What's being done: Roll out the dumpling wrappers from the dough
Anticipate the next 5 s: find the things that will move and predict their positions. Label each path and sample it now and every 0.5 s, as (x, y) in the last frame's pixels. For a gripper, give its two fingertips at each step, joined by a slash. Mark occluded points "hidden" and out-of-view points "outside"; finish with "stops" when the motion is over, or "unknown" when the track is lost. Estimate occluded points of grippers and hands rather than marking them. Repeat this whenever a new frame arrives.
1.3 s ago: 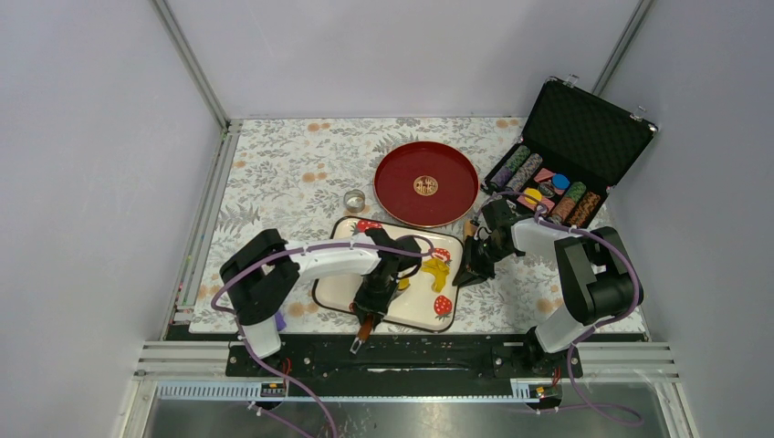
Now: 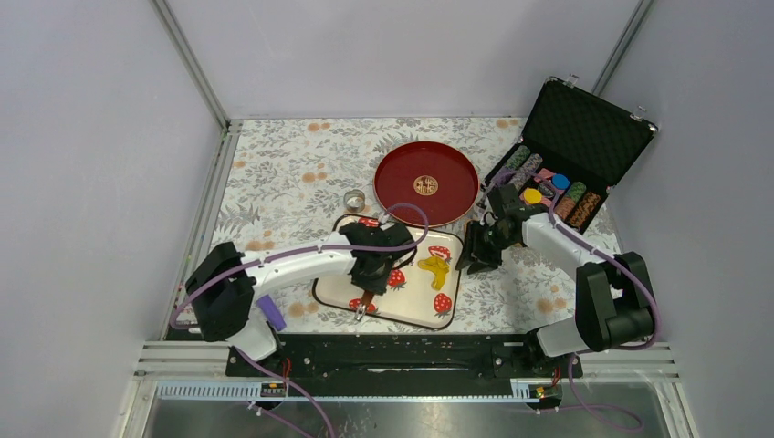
metal spatula with wooden handle: (374, 284) (397, 246) (409, 217) (413, 206) (417, 196) (418, 194) (413, 197) (402, 199) (382, 208) (341, 224) (299, 232)
robot's left gripper: (367, 287)/(375, 290) (390, 251)/(398, 254) (398, 225)/(405, 228) (402, 216)/(410, 218) (405, 207)/(412, 210) (404, 207)/(411, 209) (397, 209)/(404, 212) (394, 211)/(402, 213) (373, 209)/(382, 211) (334, 231)/(343, 232) (294, 241)/(303, 240)
robot's right gripper: (456, 267)/(467, 271) (445, 236)/(451, 238) (429, 206)/(431, 207) (419, 196)/(420, 196) (425, 194)/(425, 194) (427, 193)/(427, 193) (427, 195)/(428, 196) (426, 192)/(427, 192) (431, 207)/(433, 208) (441, 227)/(458, 235) (448, 253)/(474, 264)

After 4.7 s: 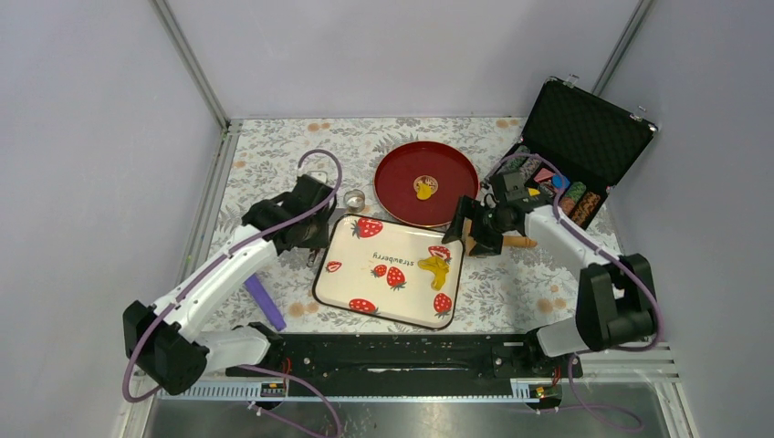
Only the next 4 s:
metal spatula with wooden handle: (319, 231) (298, 234) (296, 238) (295, 245) stops
robot's left gripper: (314, 239)/(323, 239) (289, 239)/(298, 238) (292, 248)/(300, 247) (289, 254)/(297, 253) (280, 247)/(311, 239) (288, 228)/(318, 215) (261, 231)/(293, 219) (251, 232)/(284, 218) (255, 223)/(289, 214)
robot's right gripper: (443, 241)/(469, 252) (450, 261)/(477, 271) (454, 268)/(482, 277) (455, 270)/(483, 279) (456, 270)/(484, 279) (464, 266)/(494, 274) (483, 244)/(516, 248) (495, 229)/(528, 230) (503, 212)/(535, 214)

